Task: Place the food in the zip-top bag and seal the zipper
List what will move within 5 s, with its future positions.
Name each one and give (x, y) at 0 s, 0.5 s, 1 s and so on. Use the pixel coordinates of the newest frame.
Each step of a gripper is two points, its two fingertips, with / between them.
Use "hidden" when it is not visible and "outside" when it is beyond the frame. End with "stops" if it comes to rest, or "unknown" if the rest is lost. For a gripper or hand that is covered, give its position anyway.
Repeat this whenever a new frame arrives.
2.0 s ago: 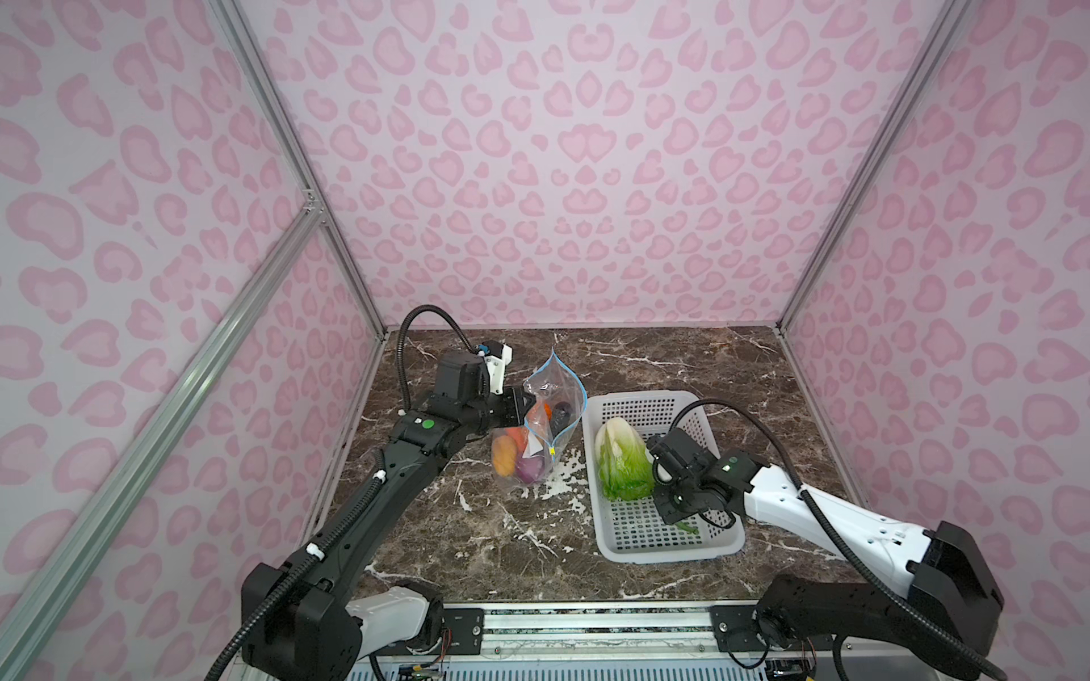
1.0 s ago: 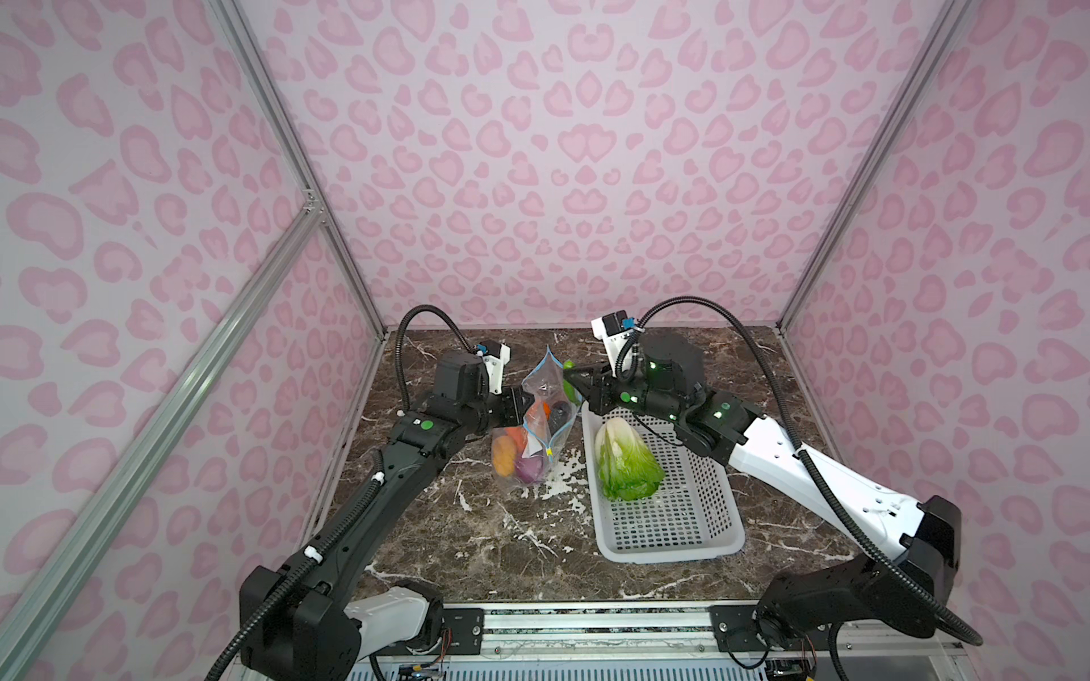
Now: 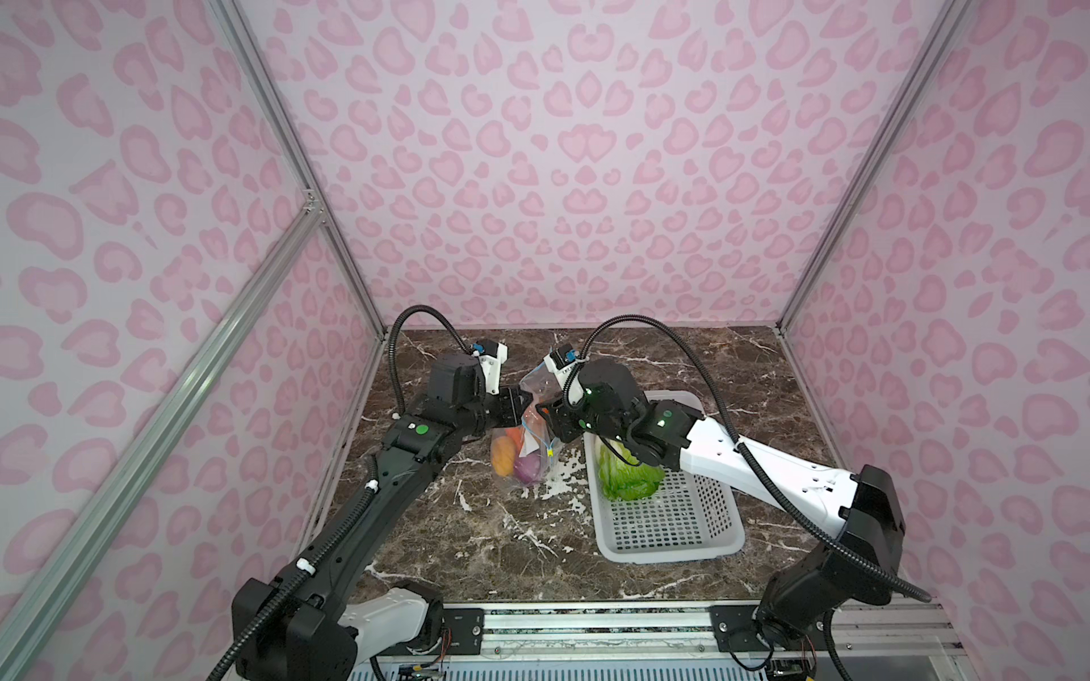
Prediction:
robot's right gripper: (538, 407)/(555, 396) (596, 385)/(627, 377) (606, 424)/(647, 417) (595, 436)/(634, 425) (602, 446)/(641, 431) (600, 454)/(639, 440) (599, 461)/(636, 442) (620, 458)/(644, 447) (610, 466)/(641, 451) stops

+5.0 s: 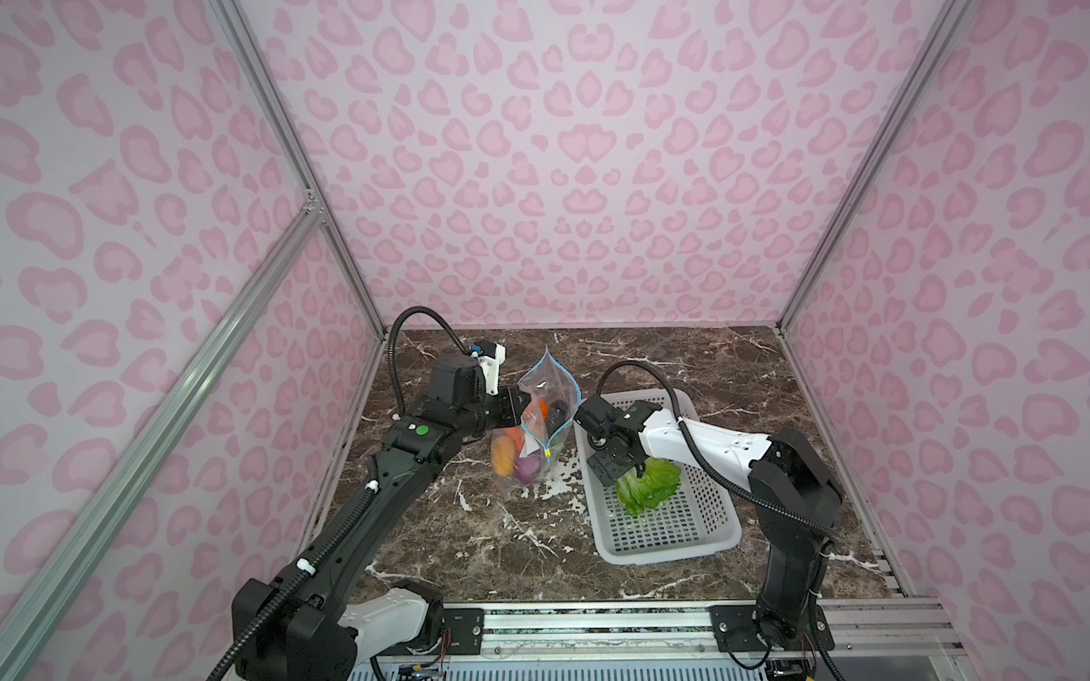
napa cabbage: (637, 473) (638, 474) (641, 474) (643, 466) (641, 431) (634, 383) (602, 367) (573, 358) (561, 357) (553, 358) (555, 368)
robot's right gripper: (607, 472)/(641, 446) (604, 477)/(638, 450) (613, 480)/(643, 451) (623, 469)/(644, 455) (631, 430)/(649, 427) (633, 373)/(648, 372) (584, 355)/(600, 351) (563, 345)/(578, 344) (554, 349)/(570, 352) (547, 341)/(565, 345) (551, 365)/(569, 369)

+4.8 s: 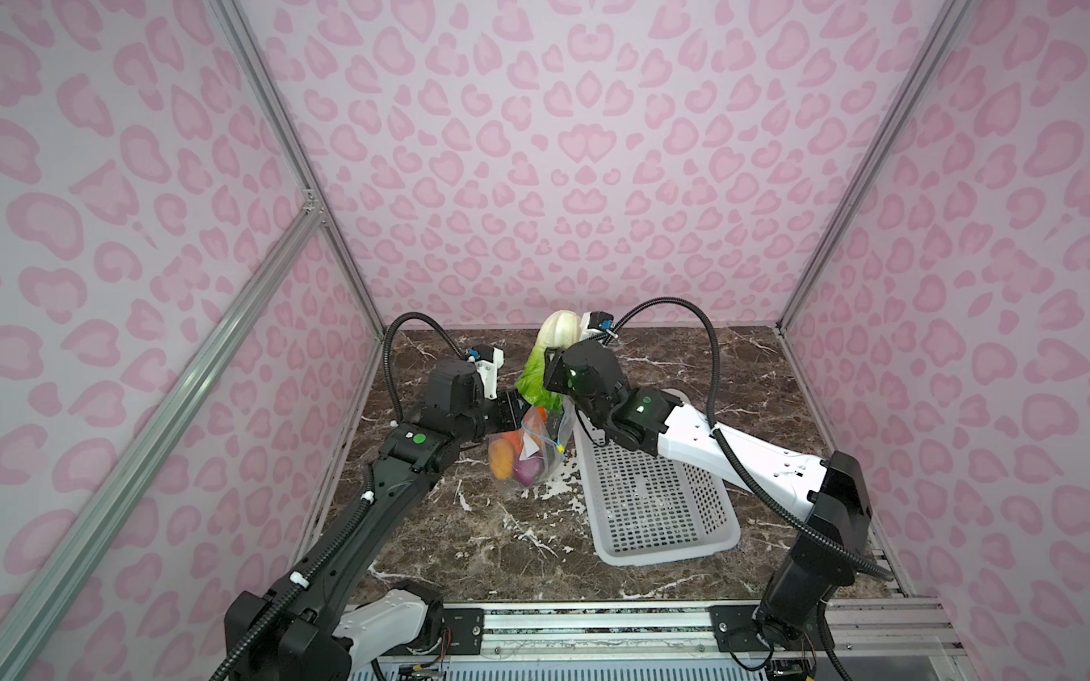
clear zip-top bag with blue zipper: (530, 429) (529, 432) (526, 432) (521, 432) (516, 432) (511, 436) stops
napa cabbage: (550, 361) (560, 378) (548, 377) (545, 402) (531, 400) stops
purple onion: (528, 468) (528, 472) (526, 472) (518, 473) (514, 470) (509, 470) (491, 468) stops
yellow-orange potato: (501, 458) (499, 461) (495, 461) (489, 461) (485, 461) (479, 463) (465, 460) stops
robot's right gripper: (546, 352)/(564, 357) (563, 368)/(581, 371) (553, 372)/(571, 374) (542, 398)/(560, 397) (526, 395)/(545, 391) (518, 398)/(554, 387) (523, 409)/(551, 396) (544, 406)/(569, 396) (560, 403)/(572, 401) (547, 417)/(559, 417) (551, 416)/(552, 416)

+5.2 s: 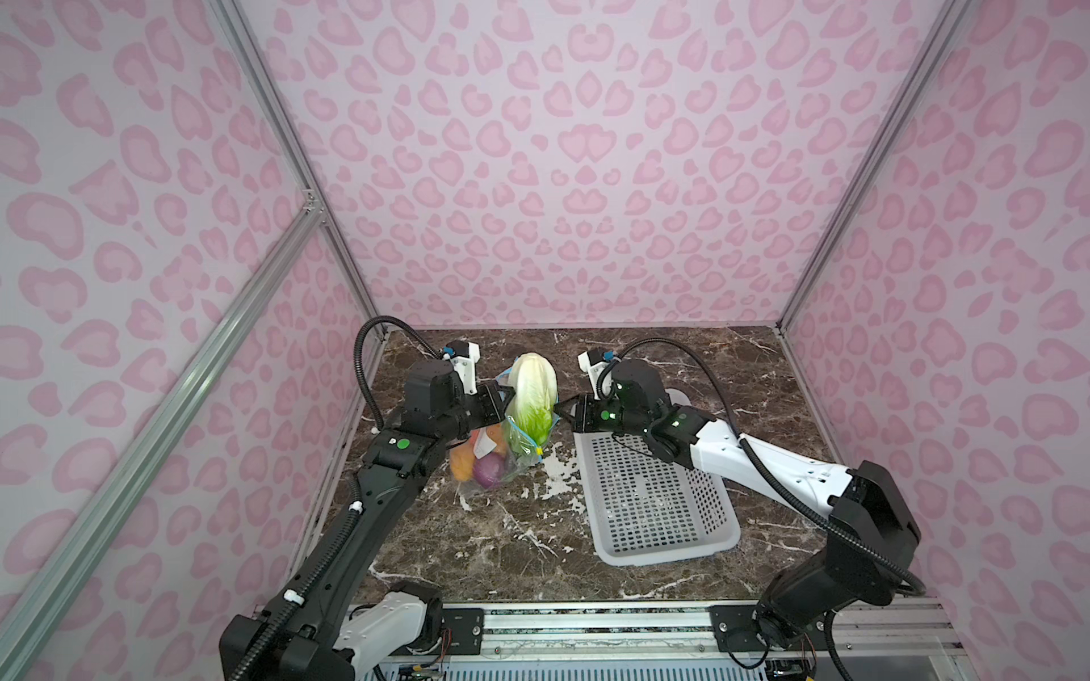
clear zip-top bag with blue zipper: (506, 432) (515, 422) (513, 421) (514, 426) (514, 426) (514, 426) (519, 426) (527, 429) (531, 431) (531, 432) (540, 431)
napa cabbage: (531, 402) (521, 411) (513, 422) (514, 424) (514, 424) (514, 424) (520, 426) (528, 430) (532, 434) (534, 435) (544, 436)
white plastic basket: (654, 478) (654, 478) (654, 478) (654, 478) (656, 477) (685, 439) (719, 426) stops
purple onion: (489, 468) (515, 471) (515, 473) (513, 473) (513, 473) (513, 473) (513, 473) (511, 473) (509, 473) (508, 472) (521, 474)
yellow-orange potato: (462, 460) (490, 469) (490, 470) (487, 468) (487, 468) (487, 468) (488, 468) (489, 460) (489, 455) (490, 453) (502, 461)
robot's left gripper: (513, 391)/(514, 391) (497, 383)/(497, 383) (492, 384)/(492, 383) (491, 385)/(492, 385) (490, 385)/(491, 385) (490, 385)/(490, 384) (502, 387)/(503, 386) (524, 389)/(524, 389) (539, 397)/(539, 397) (541, 398)/(542, 398) (508, 390)/(540, 391)
robot's right gripper: (555, 407)/(555, 408) (552, 386)/(552, 386) (552, 391)/(569, 385) (588, 450)/(612, 441) (580, 466)/(597, 458) (617, 438)/(623, 436) (638, 414)/(660, 406) (590, 420)/(605, 397) (563, 449)/(567, 423) (554, 450)/(554, 449) (558, 417)/(558, 416)

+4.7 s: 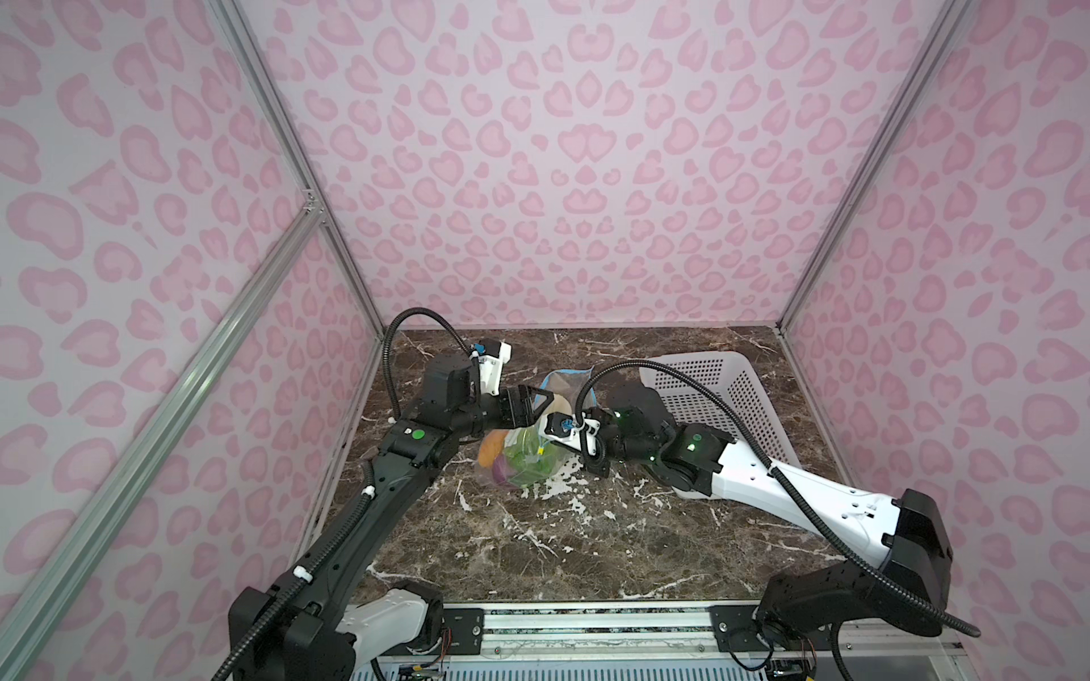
clear zip-top bag with blue zipper: (535, 432) (545, 429) (560, 440) (562, 441) (550, 431) (548, 435) (545, 442) stops
napa cabbage: (538, 438) (548, 434) (562, 443) (564, 444) (553, 433) (553, 440) stops
purple onion: (506, 470) (535, 478) (557, 493) (560, 495) (532, 478) (506, 454) (511, 473) (523, 487) stops
yellow-orange potato: (489, 451) (514, 470) (538, 494) (542, 497) (514, 476) hidden (499, 475) (506, 487) stops
robot's left gripper: (527, 397)/(553, 396) (502, 387)/(533, 391) (527, 392)/(547, 404) (536, 396)/(547, 402) (543, 384)/(543, 384) (555, 391)/(555, 392) (552, 398)/(553, 398) (553, 398)/(553, 399) (550, 399)/(550, 400) (546, 398)/(547, 398) (538, 396)/(539, 396)
robot's right gripper: (553, 442)/(553, 440) (561, 401)/(562, 399) (557, 388)/(558, 386) (556, 388)/(557, 387) (559, 388)/(560, 386) (564, 404)/(571, 393) (558, 395)/(567, 375) (543, 400)/(549, 378) (547, 389)/(547, 385) (542, 393)/(543, 386) (547, 395)/(547, 393)

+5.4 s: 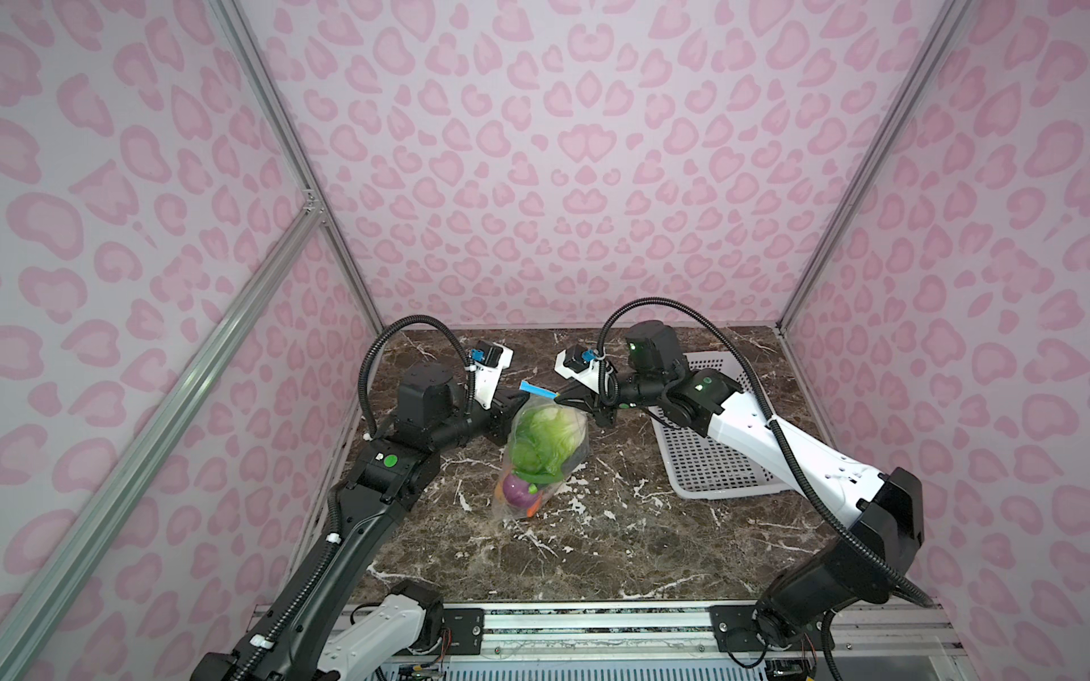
clear zip-top bag with blue zipper: (545, 448) (546, 440) (546, 433) (548, 426) (546, 441) (543, 456) (554, 434) (562, 422) stops
napa cabbage: (548, 443) (545, 442) (542, 441) (548, 436) (545, 450) (542, 465) (560, 426) (567, 417) stops
purple onion: (518, 489) (508, 479) (499, 468) hidden hidden (494, 501) (511, 453) (525, 432) stops
yellow-orange potato: (504, 490) hidden hidden hidden hidden (497, 516) (511, 482) (525, 463) stops
robot's left gripper: (527, 392)/(527, 393) (503, 382)/(504, 382) (496, 379)/(497, 380) (495, 385)/(496, 385) (491, 397)/(491, 397) (481, 395)/(499, 392) (431, 394)/(466, 381) (416, 391)/(450, 376) (421, 397)/(454, 383) (412, 430)/(444, 417) (410, 429)/(443, 419)
robot's right gripper: (558, 398)/(559, 396) (598, 403)/(599, 401) (622, 410)/(623, 409) (626, 410)/(627, 408) (628, 440)/(628, 438) (616, 418)/(617, 417) (611, 388)/(612, 388) (603, 375)/(620, 366) (673, 395)/(706, 384) (697, 422)/(732, 417) (713, 415)/(748, 415)

